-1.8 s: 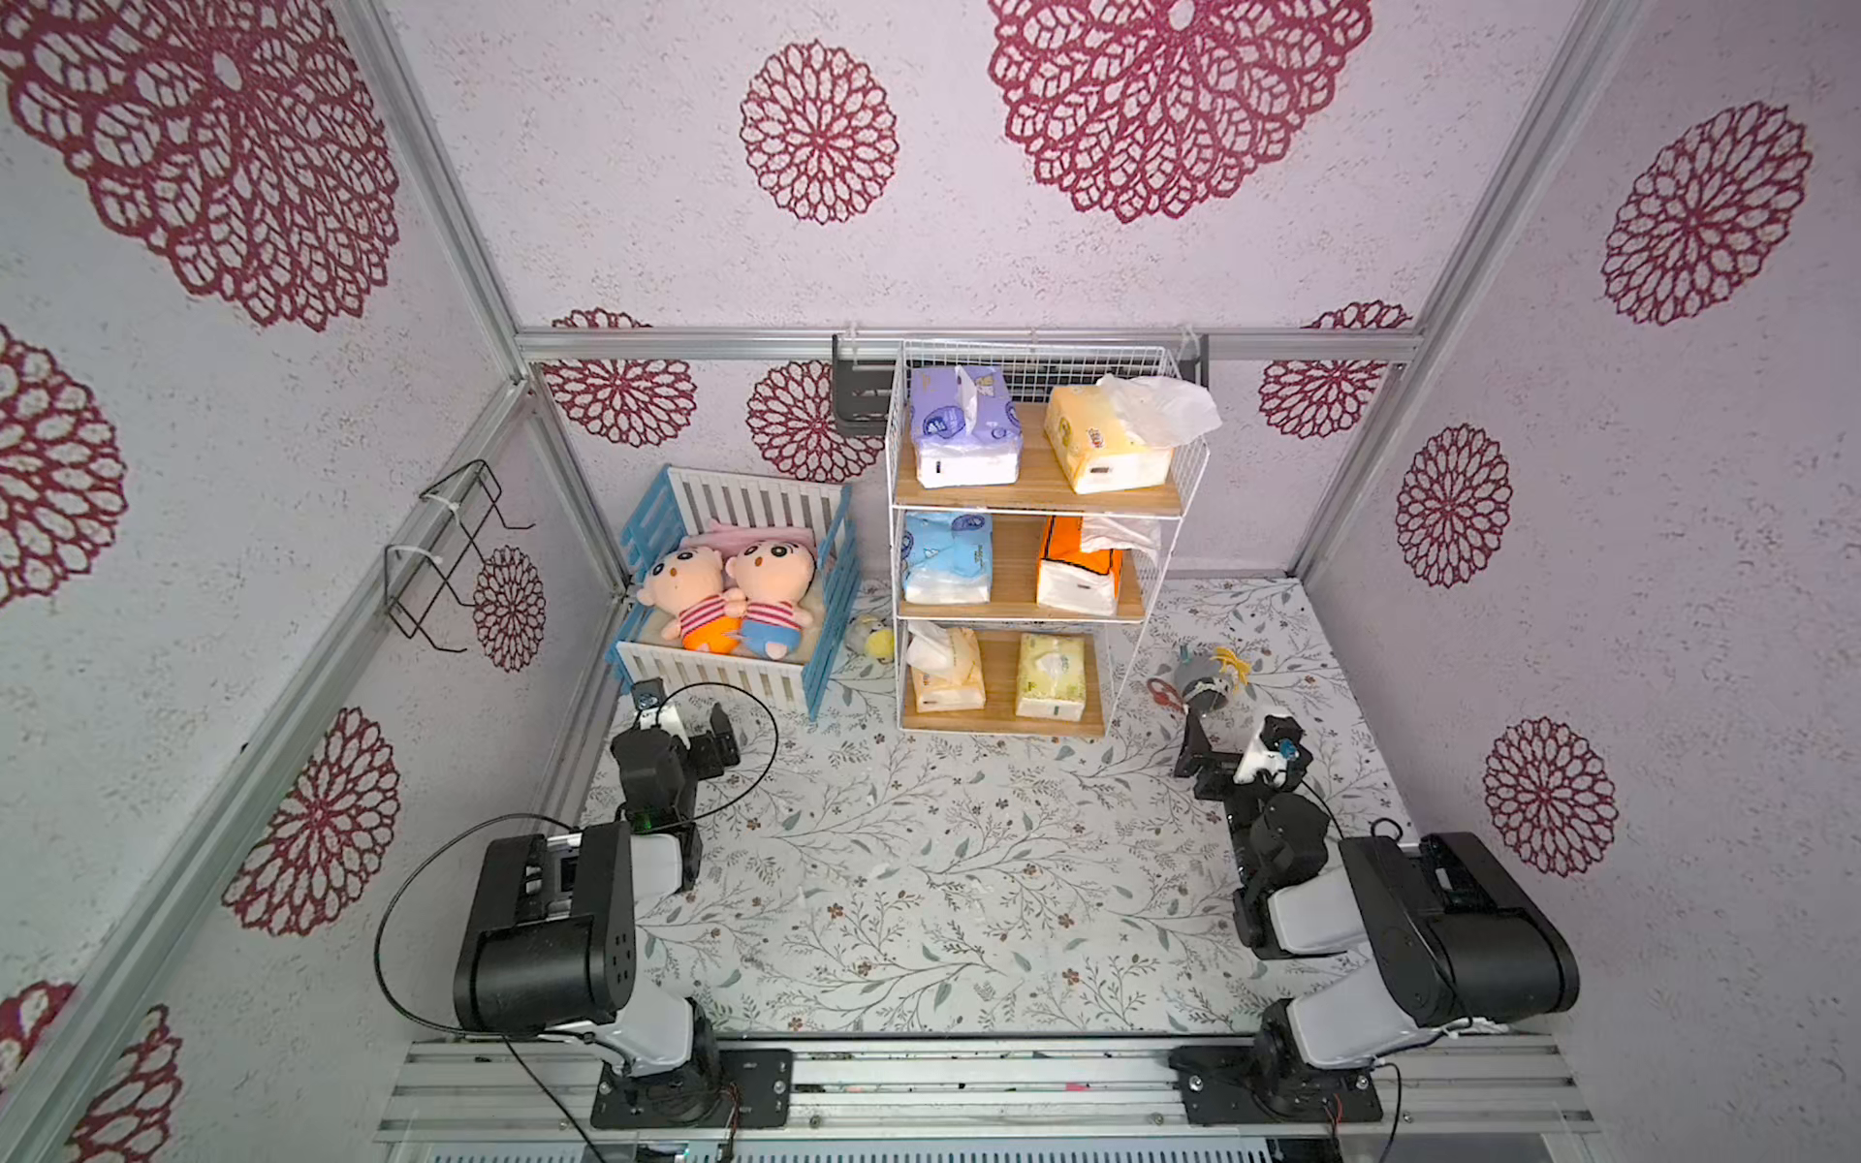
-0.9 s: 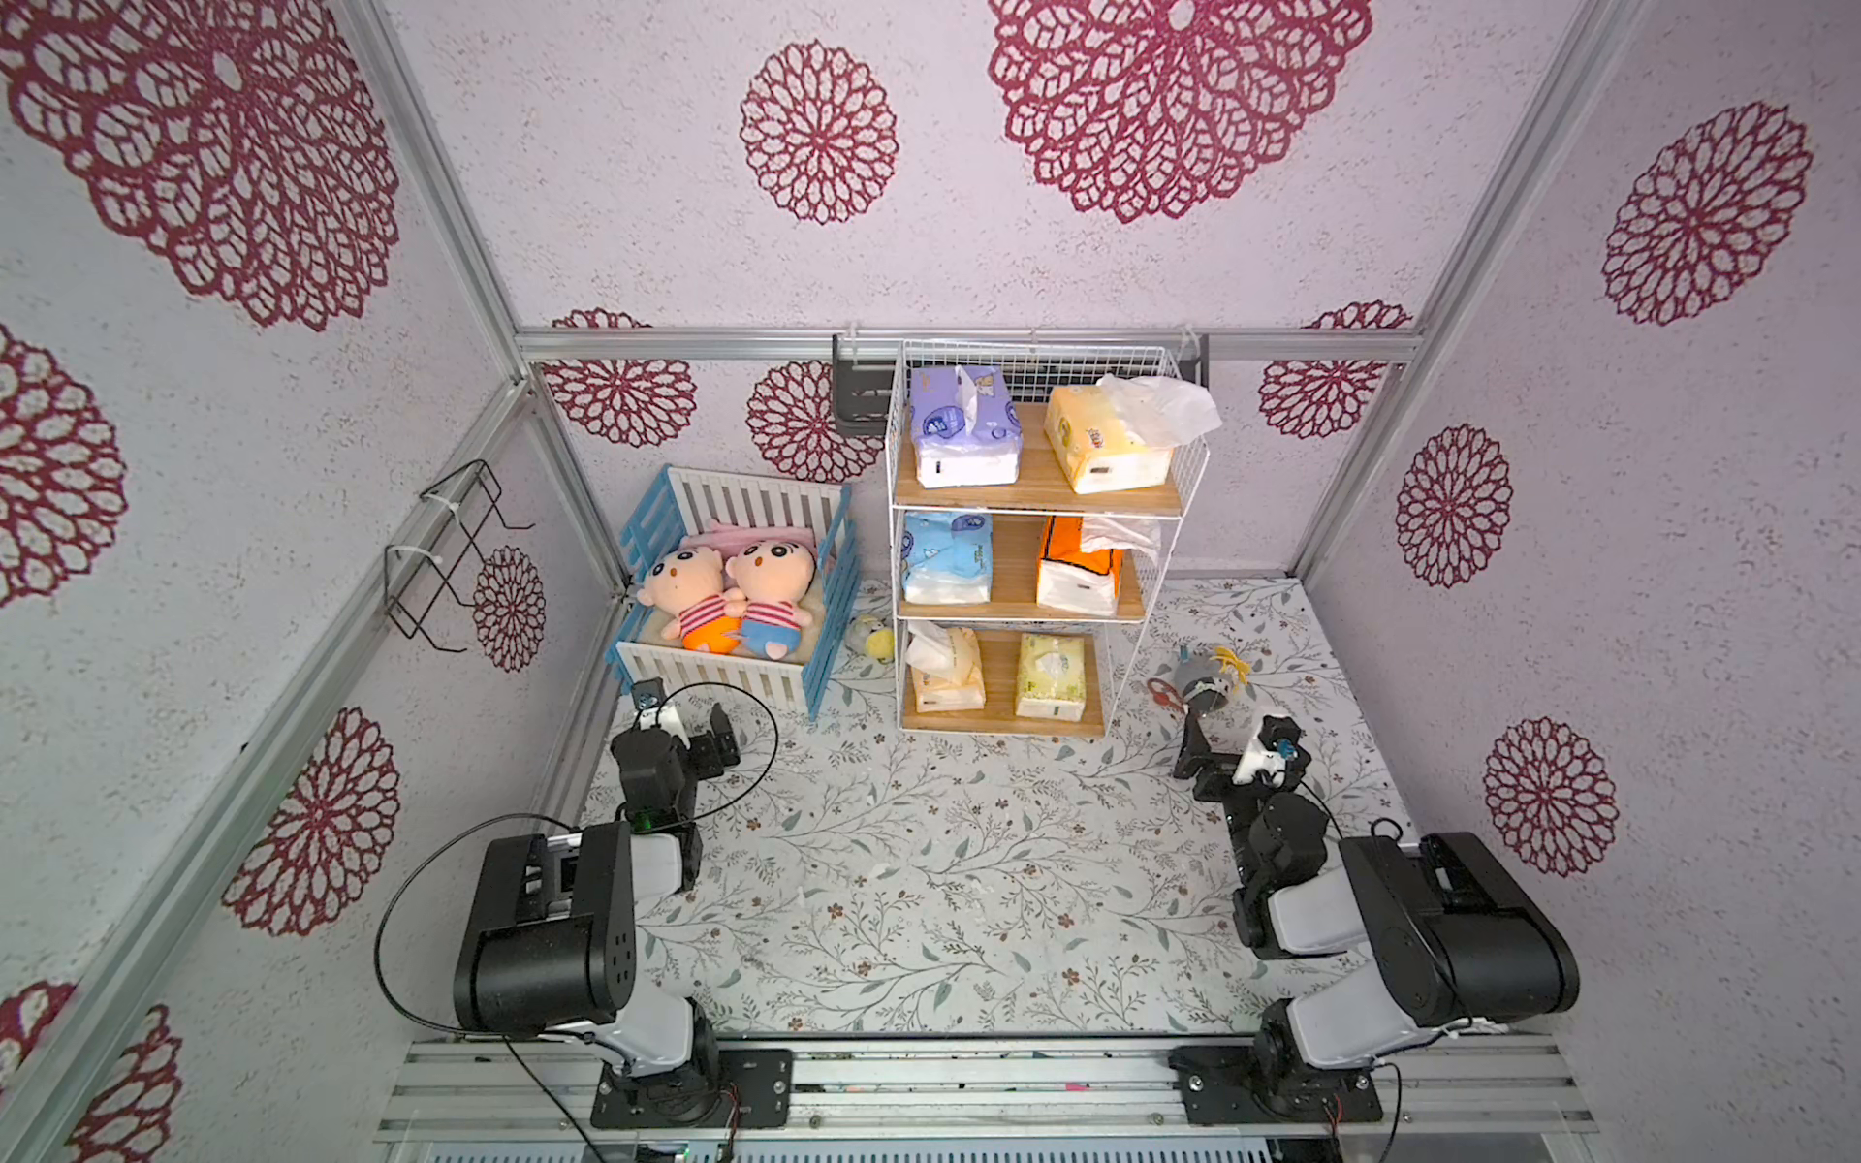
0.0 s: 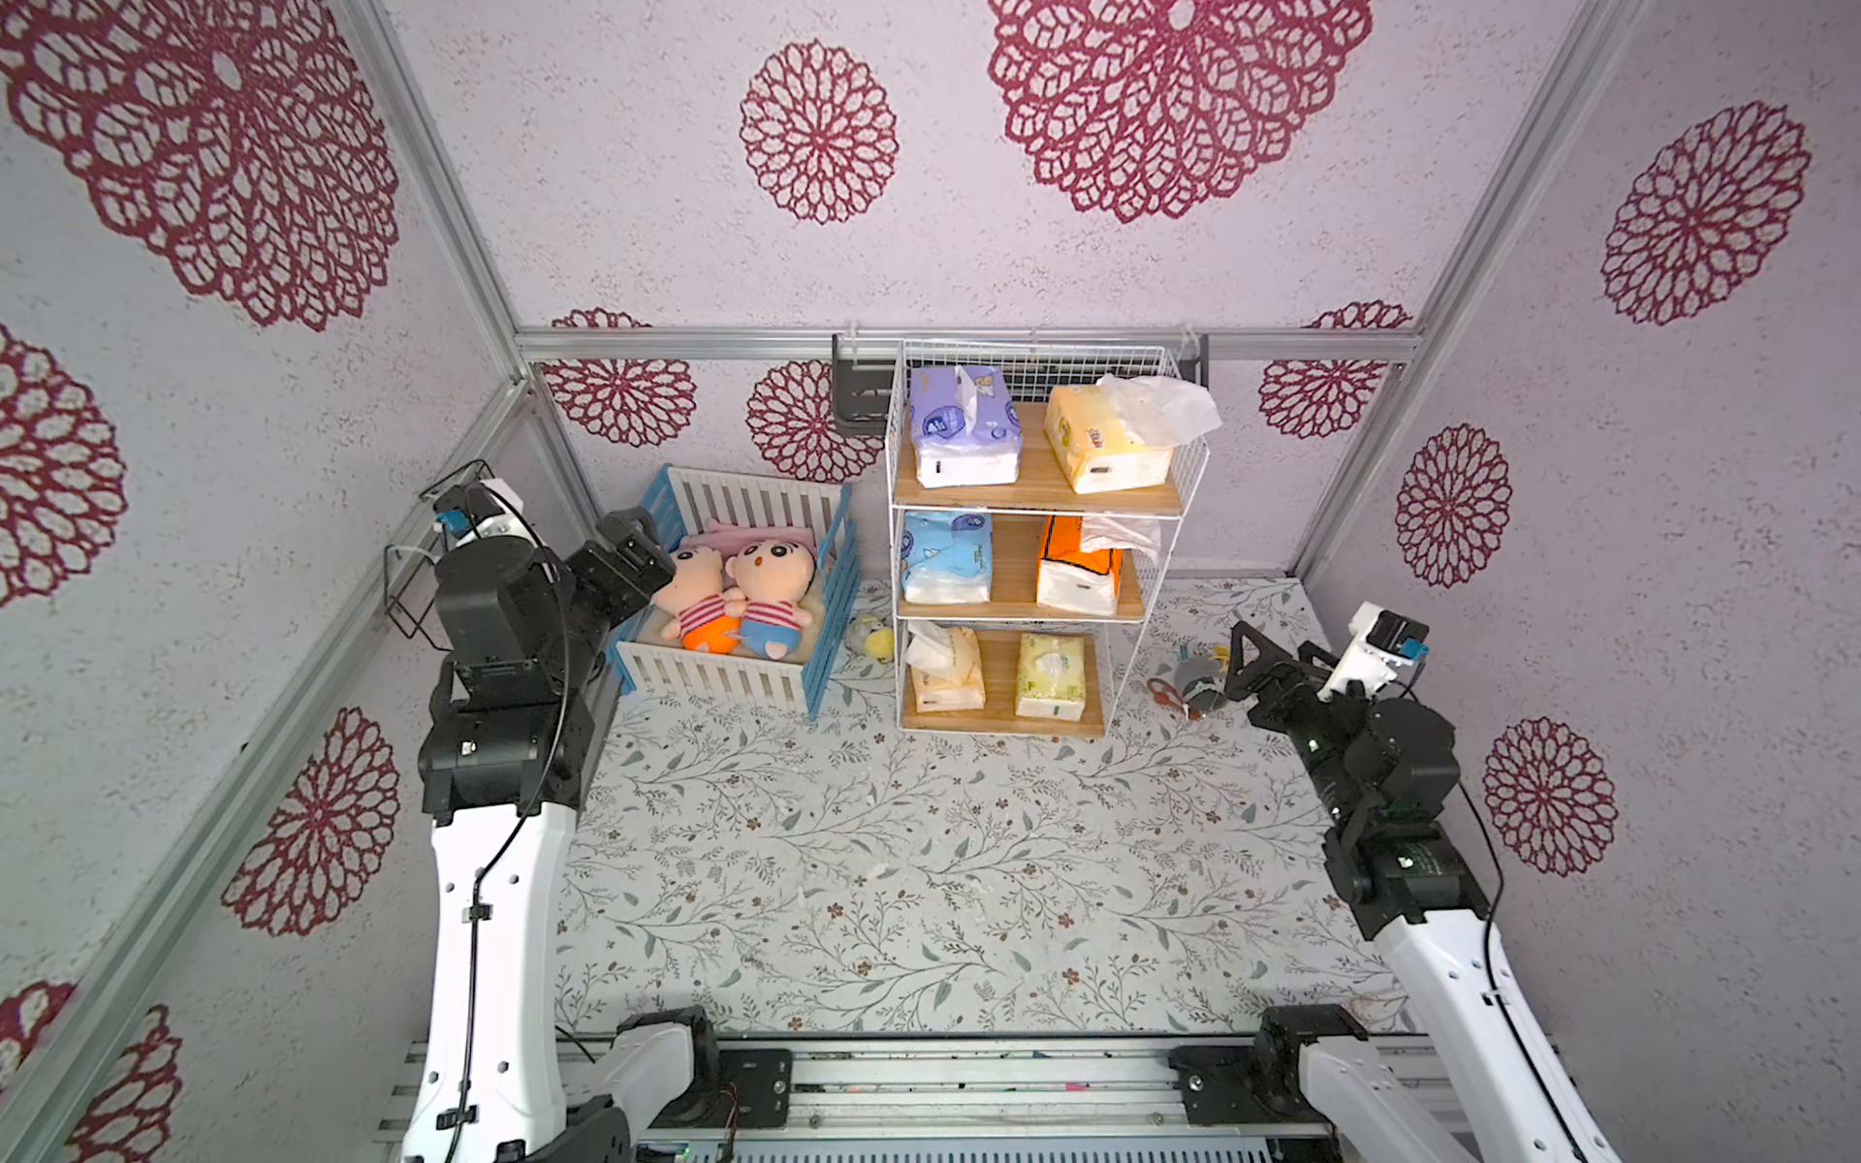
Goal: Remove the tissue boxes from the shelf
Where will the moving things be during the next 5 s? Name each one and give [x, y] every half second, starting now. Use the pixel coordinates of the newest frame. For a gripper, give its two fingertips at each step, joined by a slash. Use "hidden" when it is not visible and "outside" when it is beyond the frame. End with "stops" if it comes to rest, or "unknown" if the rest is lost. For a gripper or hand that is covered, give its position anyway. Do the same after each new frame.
purple tissue pack: [965, 424] [965, 424] [965, 424] [965, 424] [965, 424] [958, 424] [959, 421] [984, 458] [985, 641] [969, 809] [962, 845]
robot's left gripper: [576, 568]/[648, 515] [754, 535]/[821, 512] [807, 538]/[874, 529] [820, 608]/[885, 606] [822, 605]/[888, 604] [822, 614]/[889, 611] [829, 620]/[899, 615] [771, 604]/[847, 590] [706, 638]/[785, 614] [701, 723]/[773, 688] [705, 746]/[771, 704]
robot's right gripper: [1236, 628]/[1300, 647] [1164, 543]/[1203, 566] [1044, 433]/[1088, 461] [1000, 415]/[1052, 448] [983, 428]/[1033, 459] [980, 428]/[1010, 446] [990, 431]/[997, 435] [1039, 451]/[1045, 453] [1052, 633]/[1056, 633] [1008, 808]/[1012, 807] [985, 826]/[1008, 820]

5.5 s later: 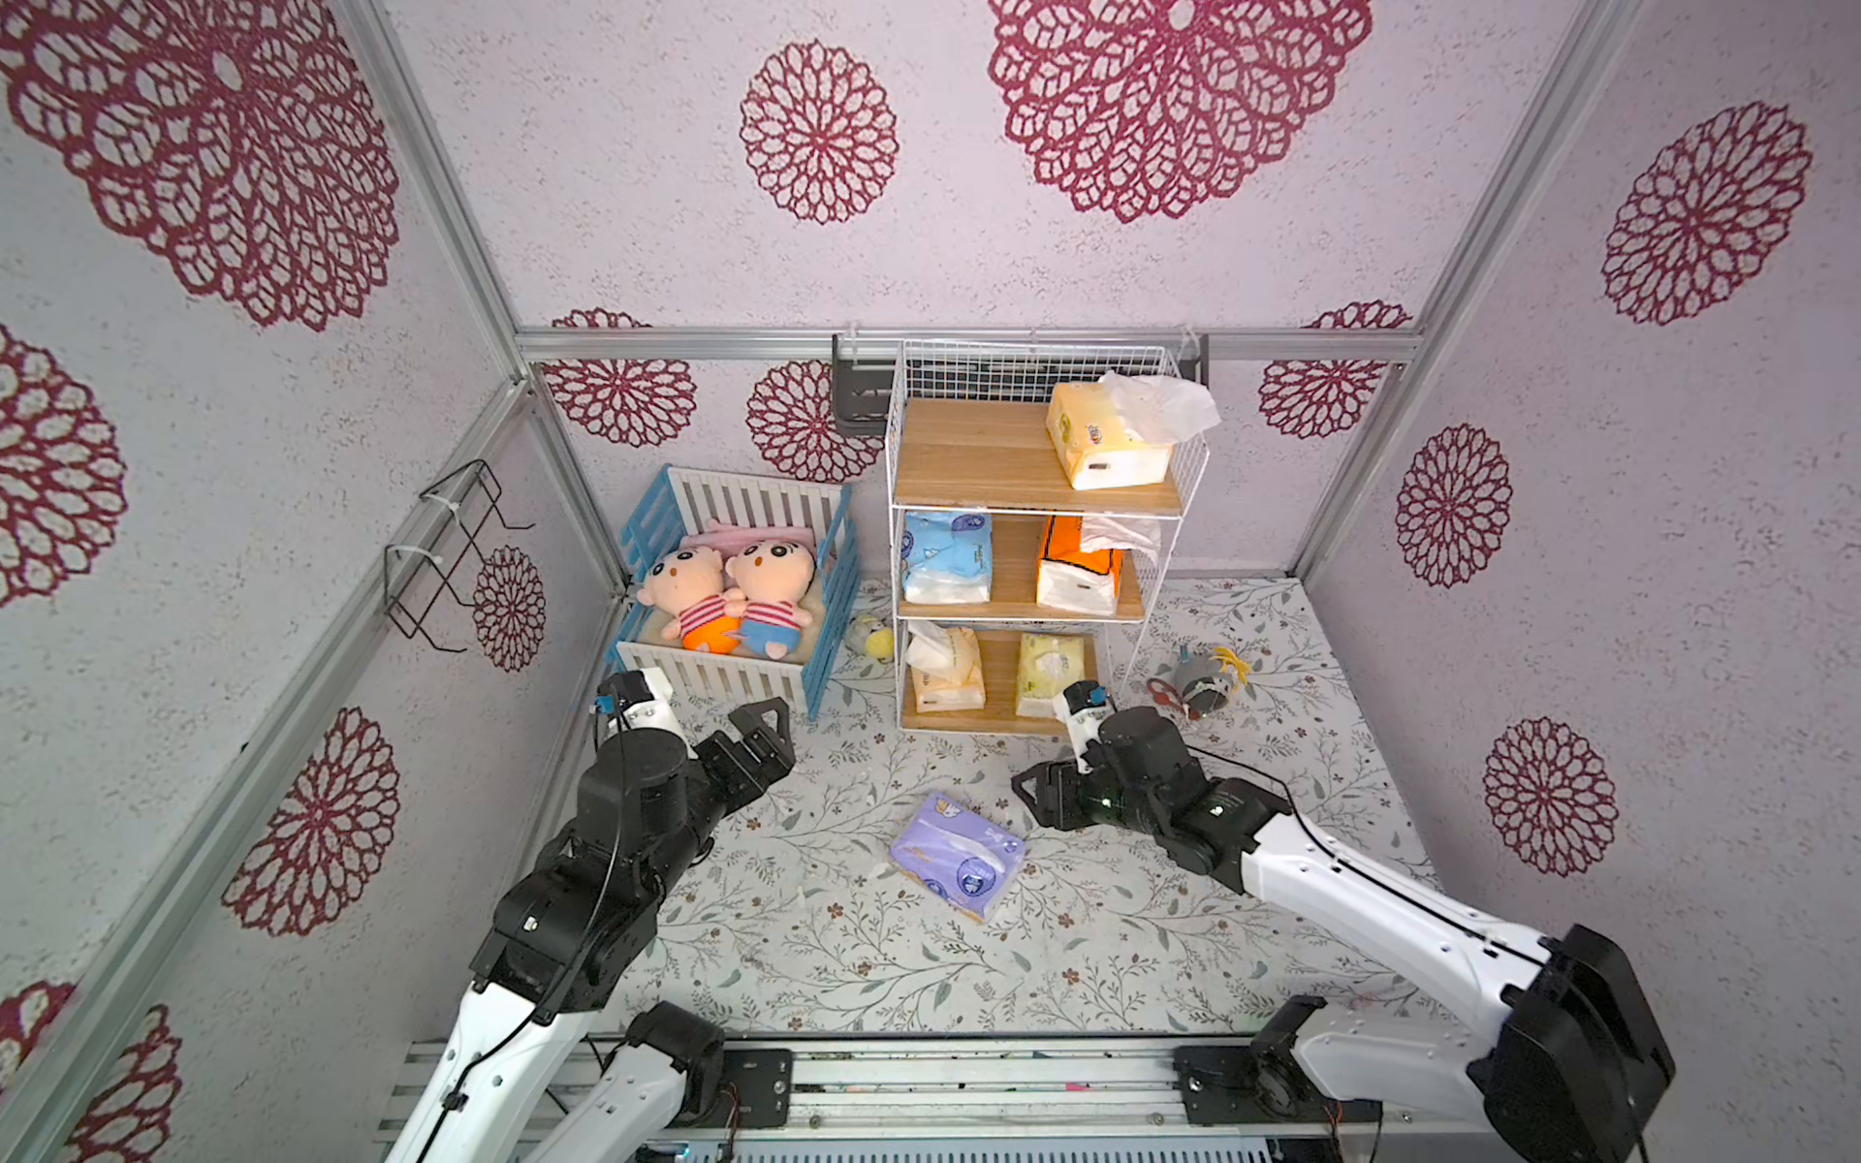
robot's left gripper: [721, 746]/[787, 705] [724, 750]/[791, 710] [724, 760]/[792, 721] [736, 760]/[800, 720] [756, 751]/[820, 711] [763, 748]/[828, 708] [813, 606]/[891, 582] [838, 527]/[912, 512] [856, 534]/[926, 526] [867, 559]/[935, 556] [873, 554]/[939, 551]
robot's right gripper: [1011, 786]/[1047, 780] [1048, 879]/[1082, 881] [953, 802]/[985, 807] [992, 788]/[1032, 793] [993, 905]/[1026, 907] [959, 856]/[992, 861] [1006, 713]/[1051, 711] [1064, 516]/[1125, 531] [1069, 415]/[1136, 432] [1052, 443]/[1118, 457] [1062, 447]/[1115, 456]

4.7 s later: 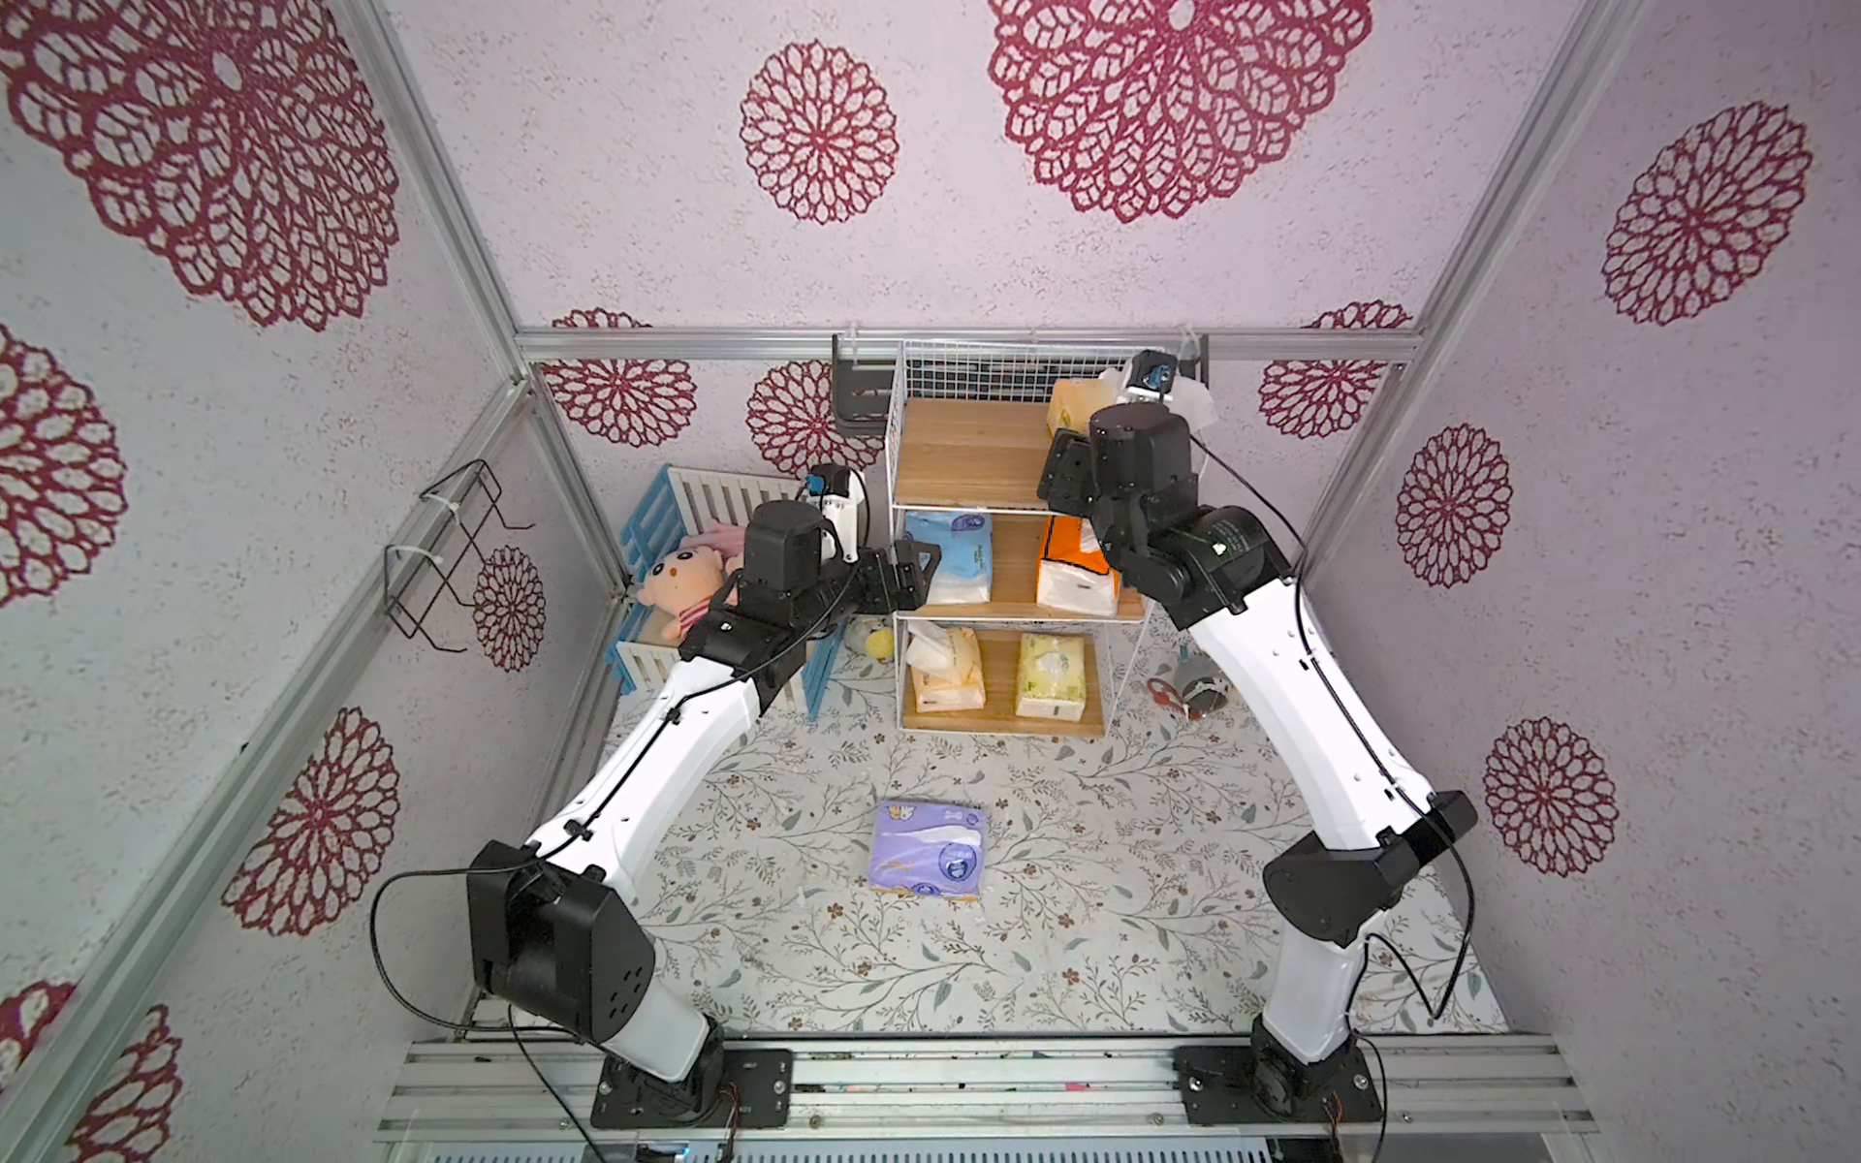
robot's left gripper: [871, 554]/[938, 552] [873, 557]/[939, 552] [870, 554]/[941, 545] [856, 563]/[928, 550] [847, 572]/[919, 556] [858, 574]/[928, 558] [870, 579]/[940, 569] [877, 595]/[945, 583] [886, 599]/[953, 584] stops
robot's right gripper: [1062, 442]/[1127, 457] [1069, 444]/[1104, 449] [1073, 448]/[1074, 448] [1060, 464]/[1062, 464] [1051, 490]/[1101, 490] [1023, 413]/[1106, 422] [1031, 425]/[1111, 434] [1047, 431]/[1095, 433] [1076, 432]/[1078, 432] [1121, 443]/[1123, 443] [1049, 427]/[1130, 431]

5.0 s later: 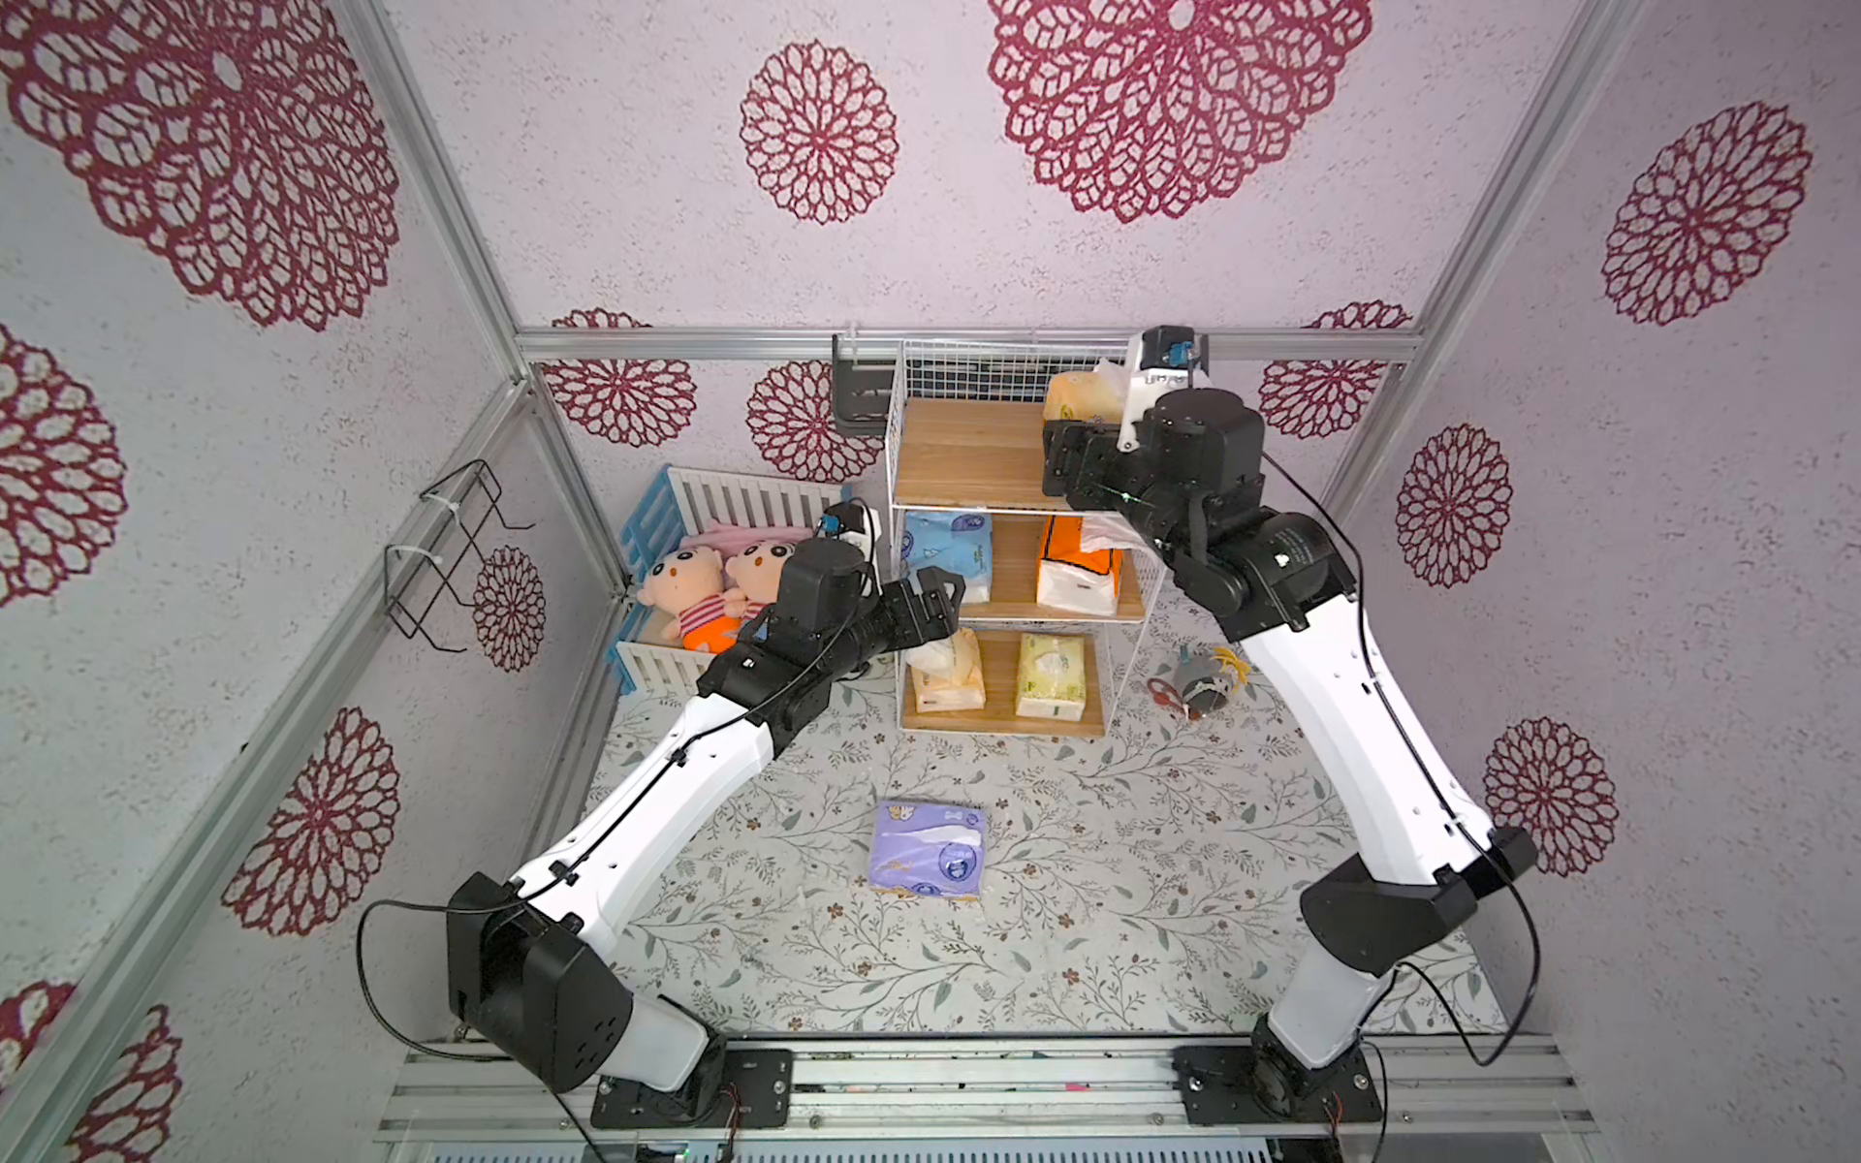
yellow-orange tissue pack: [1105, 422] [1105, 422] [1103, 412] [1098, 405] [1088, 415] [1098, 492] [1078, 682] [1073, 828] stops
robot's left gripper: [896, 600]/[964, 584] [893, 603]/[963, 592] [892, 609]/[962, 599] [890, 619]/[959, 608] [889, 623]/[957, 608] [875, 610]/[943, 590] [838, 621]/[908, 593] [816, 640]/[889, 608] [814, 670]/[886, 637] [793, 637]/[874, 609] [809, 699]/[888, 671]
robot's right gripper: [1049, 427]/[1130, 431] [1061, 428]/[1142, 439] [1051, 435]/[1128, 443] [1078, 429]/[1091, 430] [1081, 436]/[1083, 436] [1126, 525]/[1128, 525] [1102, 717]/[1104, 716] [1095, 857]/[1096, 857] [1061, 829]/[1109, 824] [1075, 790]/[1130, 792] [1080, 810]/[1130, 815]

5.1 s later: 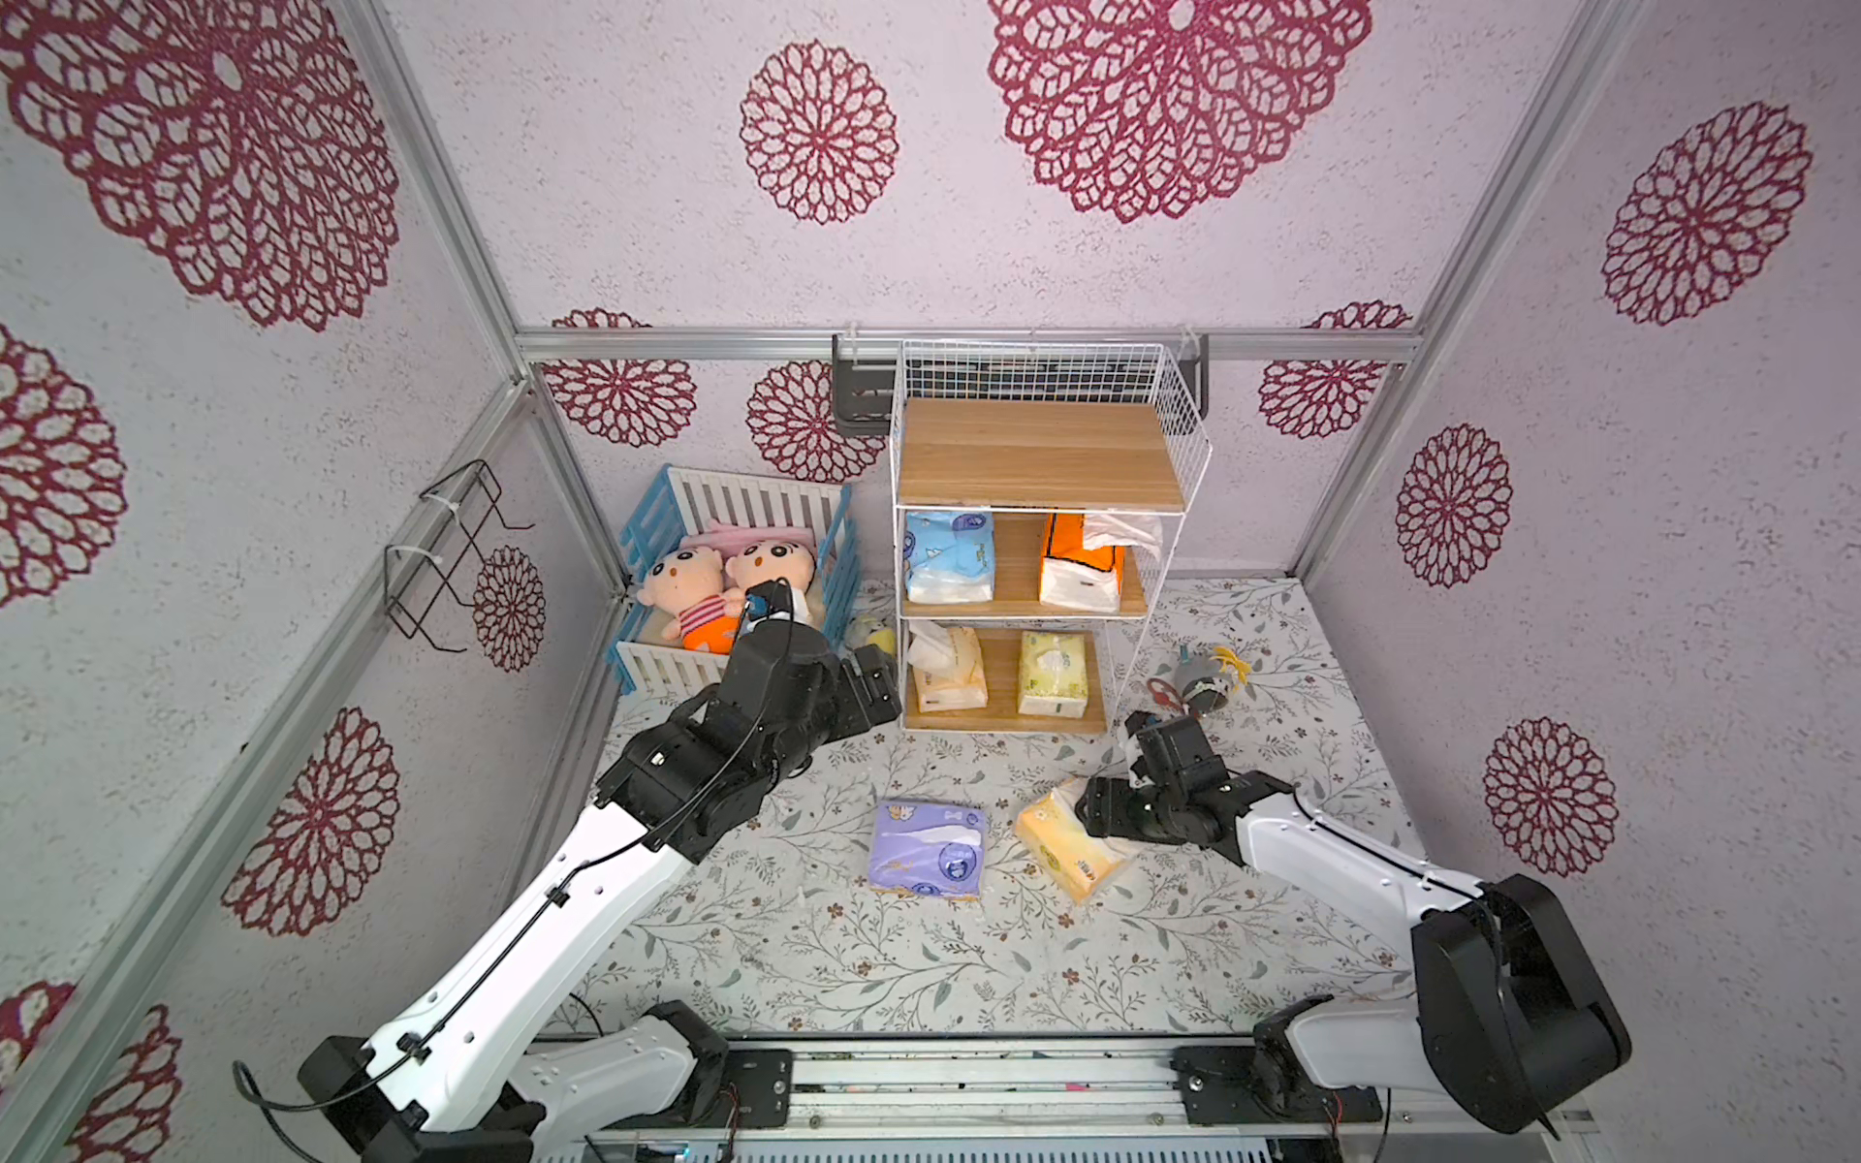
robot's left gripper: [815, 690]/[895, 664] [796, 580]/[877, 563] [810, 552]/[881, 539] [834, 568]/[902, 568] [828, 603]/[895, 608] [812, 626]/[879, 611] [792, 702]/[844, 662] [815, 694]/[867, 651] [837, 698]/[893, 659] [868, 663]/[926, 628] [864, 620]/[925, 589]
robot's right gripper: [1077, 812]/[1126, 817] [1087, 776]/[1135, 785] [1110, 744]/[1151, 760] [1008, 808]/[1047, 812] [959, 825]/[999, 827] [916, 817]/[959, 814] [1019, 858]/[1066, 856] [1044, 798]/[1088, 798] [1052, 735]/[1087, 736] [1034, 640]/[1067, 653] [1006, 602]/[1038, 622]

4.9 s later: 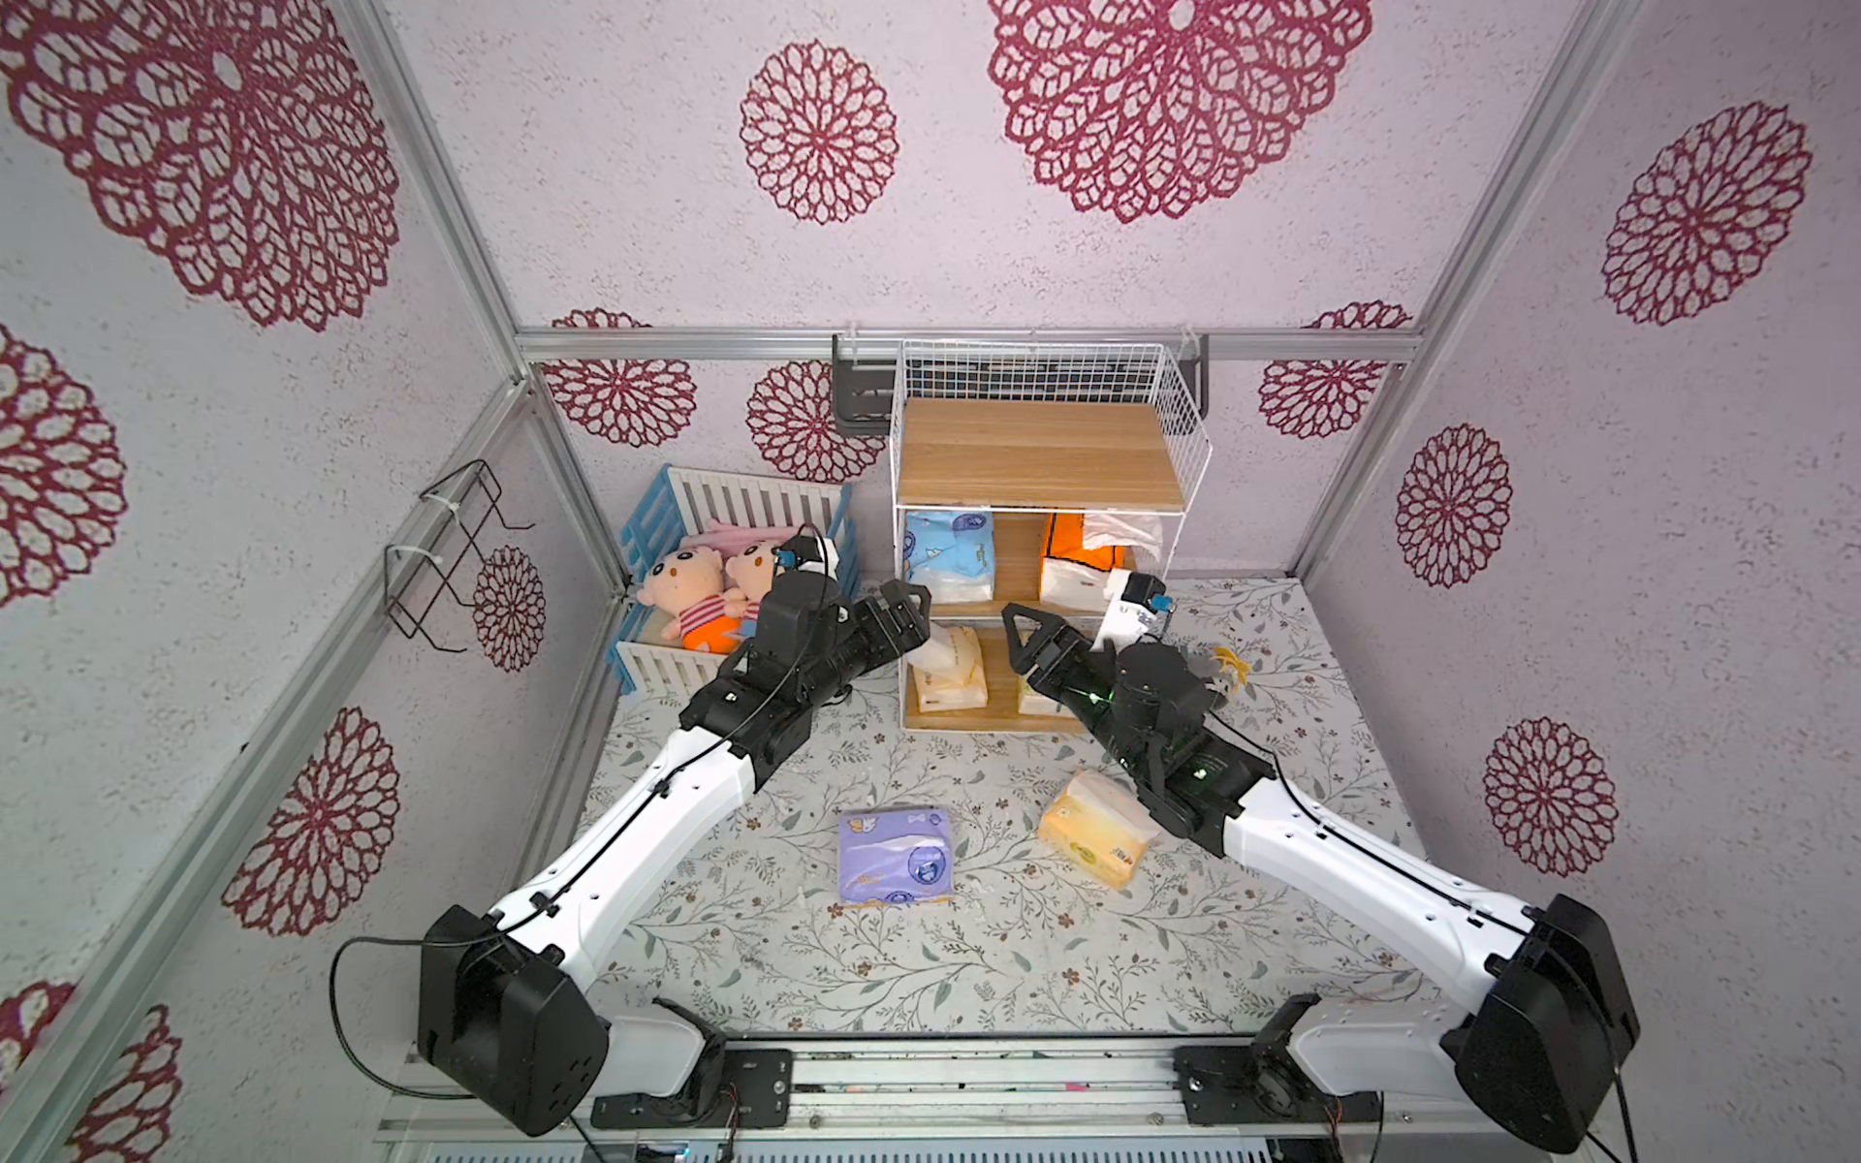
blue tissue pack: [948, 555] [948, 555] [948, 555] [948, 555] [948, 555] [951, 557] [969, 573] [999, 628] [1017, 733] [1009, 825] [978, 824]
robot's left gripper: [865, 625]/[926, 593] [851, 604]/[911, 571] [863, 594]/[920, 563] [861, 586]/[918, 556] [864, 587]/[920, 555] [864, 596]/[919, 562] [841, 611]/[895, 573] [821, 617]/[875, 574] [844, 632]/[901, 592] [845, 644]/[905, 605] [826, 655]/[888, 616]
robot's right gripper: [1008, 608]/[1040, 627] [981, 586]/[1012, 607] [981, 572]/[1012, 595] [982, 557]/[1014, 583] [973, 555]/[1004, 579] [981, 567]/[985, 570] [1013, 582]/[1014, 583] [1043, 634]/[1045, 634] [1061, 737]/[1062, 737] [1053, 828]/[1054, 829] [1003, 828]/[1010, 829]

